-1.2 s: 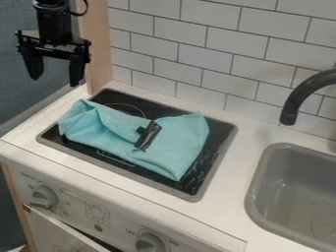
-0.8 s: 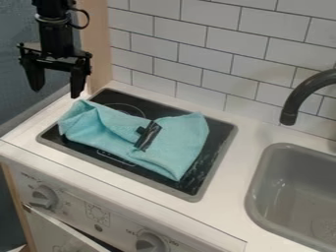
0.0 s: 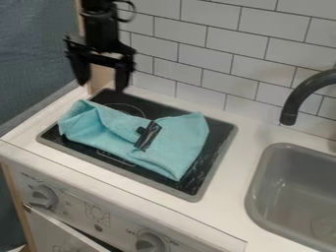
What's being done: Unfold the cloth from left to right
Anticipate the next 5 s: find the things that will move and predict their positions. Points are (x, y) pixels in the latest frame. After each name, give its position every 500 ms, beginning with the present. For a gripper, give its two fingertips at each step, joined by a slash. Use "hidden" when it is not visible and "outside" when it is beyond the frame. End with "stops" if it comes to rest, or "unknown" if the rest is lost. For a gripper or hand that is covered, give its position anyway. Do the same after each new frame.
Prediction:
light blue cloth: (139, 138) (139, 138) (139, 138) (140, 138) (143, 138) (143, 137) (144, 135) (145, 138) (148, 144) (154, 147) (161, 150)
black robot gripper: (82, 85)/(119, 93) (113, 105)/(147, 115) (134, 121)/(163, 132) (140, 131)/(161, 140) (146, 137)/(154, 141) (146, 131)/(154, 134) (160, 115)/(167, 118) (193, 122)/(201, 124) (222, 144)/(230, 147) (221, 151)/(239, 158) (215, 147)/(248, 161)

